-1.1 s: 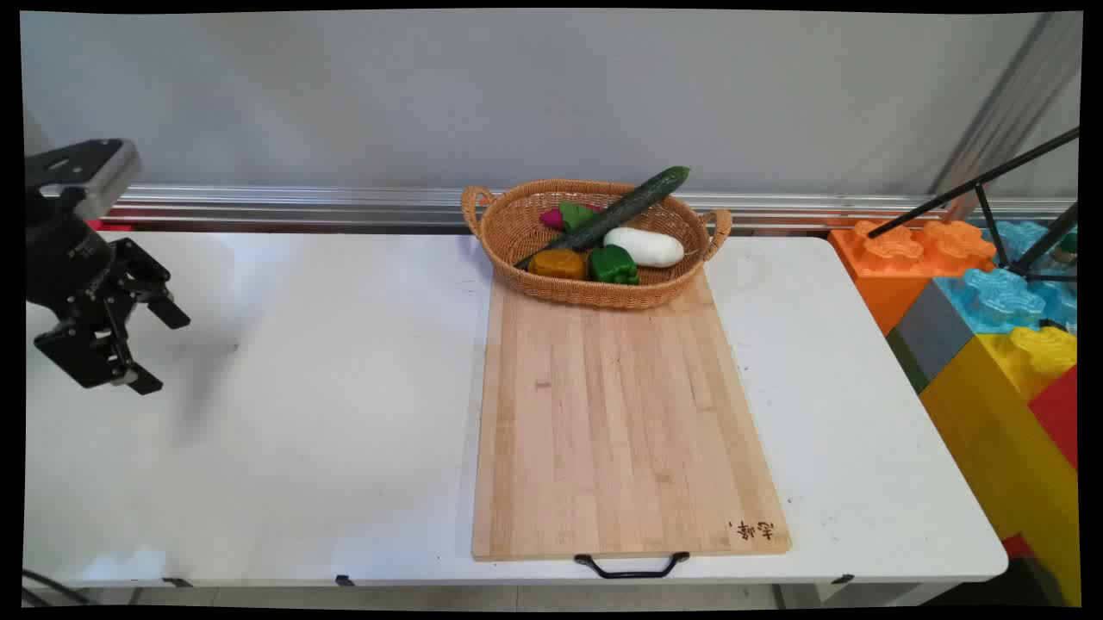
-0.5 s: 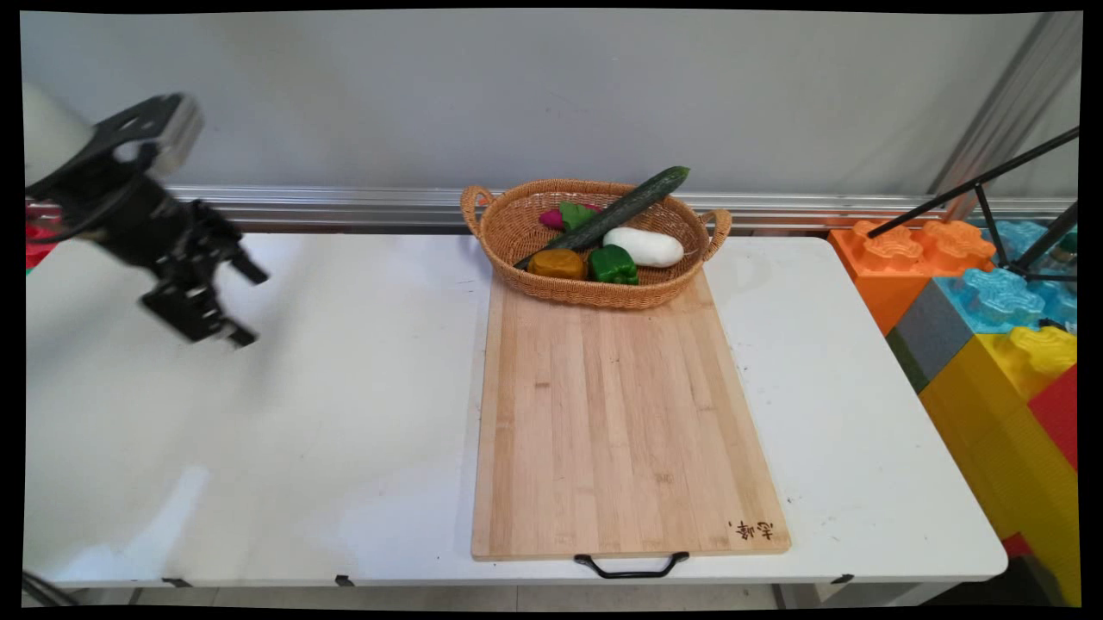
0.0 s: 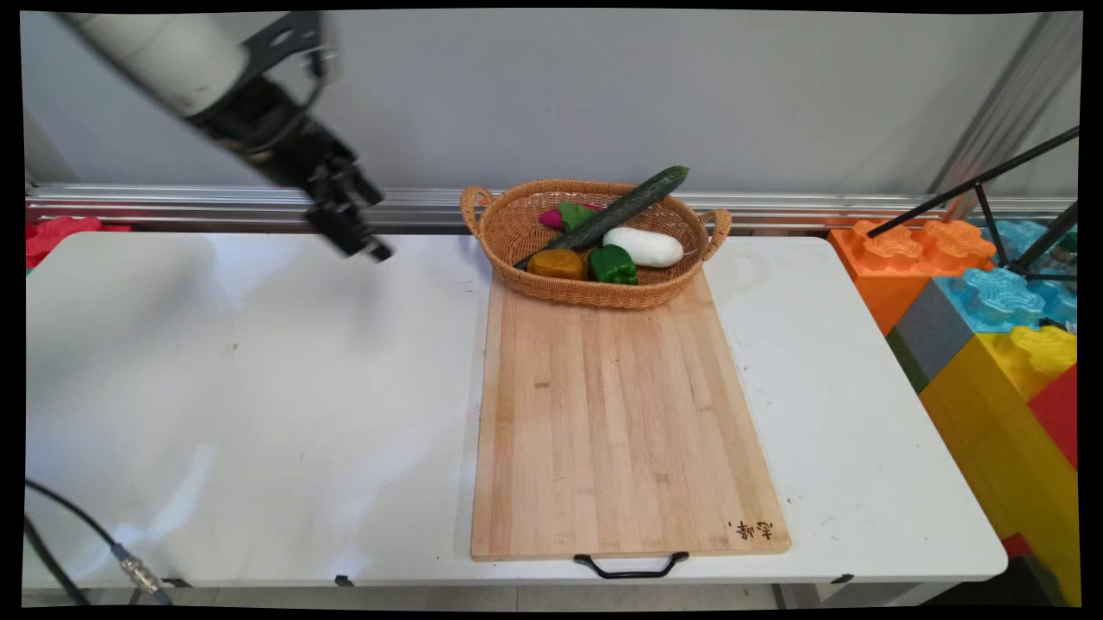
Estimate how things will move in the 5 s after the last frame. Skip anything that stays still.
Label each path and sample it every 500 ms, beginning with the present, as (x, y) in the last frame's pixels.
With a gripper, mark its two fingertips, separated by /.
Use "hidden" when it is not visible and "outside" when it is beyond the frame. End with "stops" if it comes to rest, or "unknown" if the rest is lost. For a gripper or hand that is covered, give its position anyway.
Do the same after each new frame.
yellow bell pepper: (558, 267) (558, 267) (558, 267) (558, 267) (558, 267) (558, 266) (562, 256) (579, 236) (614, 241) (641, 284) (652, 314)
black robot gripper: (384, 255)/(377, 200) (441, 245)/(437, 196) (497, 234)/(496, 192) (539, 238)/(539, 200) (549, 264)/(546, 226) (555, 273)/(551, 240) (564, 263)/(559, 240) (583, 242)/(577, 221) (621, 247)/(612, 226) (648, 291)/(638, 269) (657, 323)/(648, 299)

